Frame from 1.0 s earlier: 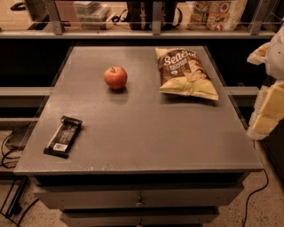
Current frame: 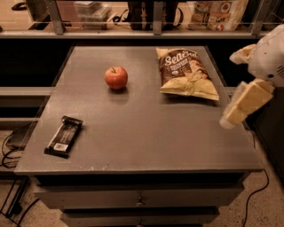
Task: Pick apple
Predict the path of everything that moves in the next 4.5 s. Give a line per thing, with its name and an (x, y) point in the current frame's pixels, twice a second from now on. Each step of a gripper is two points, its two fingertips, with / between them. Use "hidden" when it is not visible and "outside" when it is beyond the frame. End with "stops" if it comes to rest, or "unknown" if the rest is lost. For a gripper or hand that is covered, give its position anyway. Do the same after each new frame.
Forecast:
red apple: (116, 78) (116, 78) (116, 78) (116, 78) (116, 78) (116, 78) (116, 78) (116, 78) (118, 79) (122, 71)
robot gripper with yellow fingers: (225, 124)/(232, 58) (189, 111)/(203, 53) (166, 102)/(183, 48) (150, 99)/(167, 47) (132, 94)/(149, 46) (119, 94)/(133, 51) (109, 93)/(123, 57) (105, 89)/(116, 62) (108, 85)/(114, 69) (112, 76)/(118, 61)

